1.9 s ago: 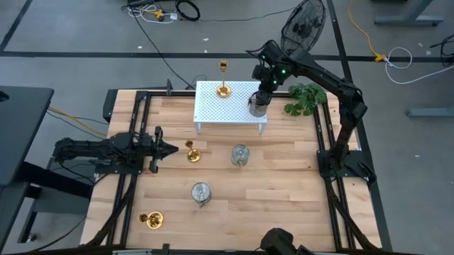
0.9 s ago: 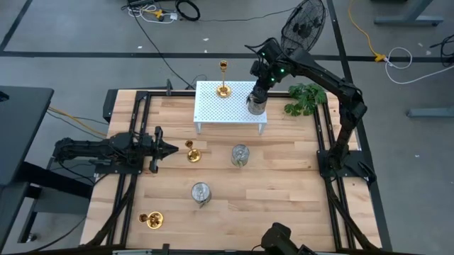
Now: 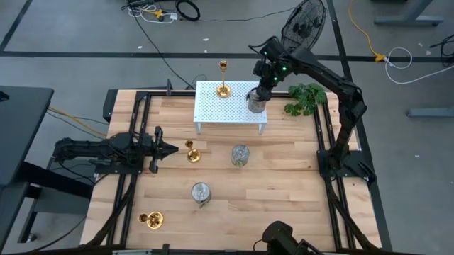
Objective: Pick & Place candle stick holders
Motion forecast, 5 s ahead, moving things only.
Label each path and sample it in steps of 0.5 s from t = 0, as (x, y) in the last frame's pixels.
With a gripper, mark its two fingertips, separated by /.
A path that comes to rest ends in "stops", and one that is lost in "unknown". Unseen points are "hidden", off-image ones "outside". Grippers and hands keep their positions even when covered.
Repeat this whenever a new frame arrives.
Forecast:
silver glass candle jar: (256, 101) (256, 98) (255, 97) (255, 97) (255, 96) (255, 94) (253, 91) (253, 88) stops
robot's right gripper: (257, 90)/(257, 90) (257, 87)/(257, 87) (254, 84)/(254, 84) (253, 85)/(253, 85) (257, 88)/(257, 88) (257, 85)/(257, 85) (255, 80)/(255, 80) (251, 77)/(251, 77) (252, 74)/(252, 74) (251, 71)/(251, 71) (250, 74)/(250, 74)

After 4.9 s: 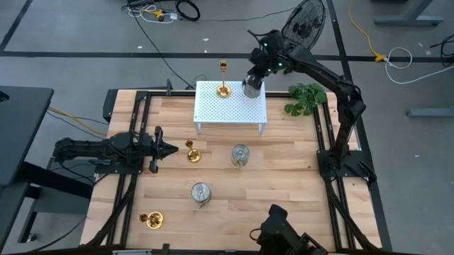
robot's right gripper: (248, 73)/(248, 73) (250, 78)/(250, 78) (254, 82)/(254, 82) stops

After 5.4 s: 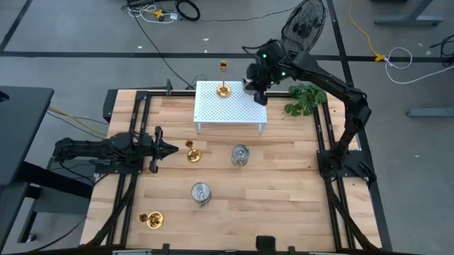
robot's right gripper: (246, 90)/(246, 90) (235, 105)/(235, 105) (229, 118)/(229, 118) (229, 123)/(229, 120) (238, 147)/(237, 140) (252, 155)/(251, 141) (254, 158)/(252, 140) (254, 161)/(252, 143) (249, 161)/(247, 143) (247, 163)/(245, 145) (242, 164)/(239, 146)

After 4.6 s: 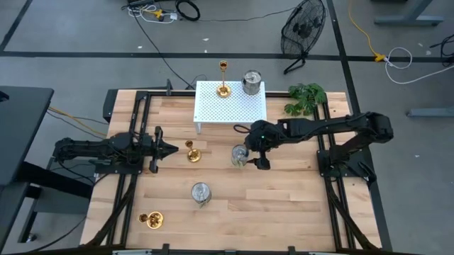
robot's right gripper: (247, 163)/(244, 145) (241, 164)/(238, 146) (240, 159)/(238, 142) (246, 162)/(240, 145) (245, 162)/(238, 145) (244, 161)/(237, 144) (243, 156)/(239, 139) (242, 155)/(240, 137) (241, 154)/(241, 136) (244, 159)/(240, 141) (244, 160)/(238, 143)

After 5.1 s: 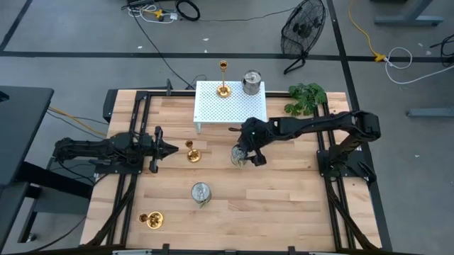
silver glass candle jar: (240, 155) (240, 155) (240, 155) (240, 156) (240, 157) (241, 156) (244, 152) (246, 140) (245, 123) (250, 111) (252, 107)
robot's right gripper: (244, 159)/(238, 142) (244, 161)/(238, 144) (243, 162)/(237, 146) (242, 163)/(236, 147) (242, 164)/(236, 148) (242, 164)/(236, 149) (245, 159)/(240, 144) (248, 147)/(245, 131) (244, 127)/(245, 111) (250, 111)/(256, 97) (250, 108)/(256, 94)

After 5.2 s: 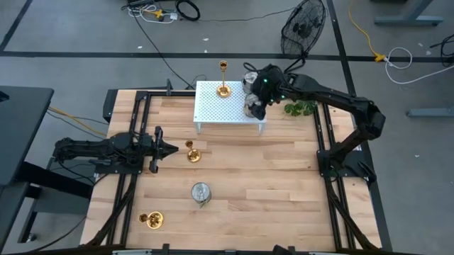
robot's right gripper: (249, 108)/(255, 95) (249, 106)/(257, 93) (249, 105)/(256, 92) (248, 105)/(256, 91) (247, 105)/(255, 91) (250, 101)/(257, 87) (250, 93)/(257, 80) (251, 81)/(255, 74) (254, 74)/(255, 74) (257, 72)/(257, 72) (256, 77)/(256, 77)

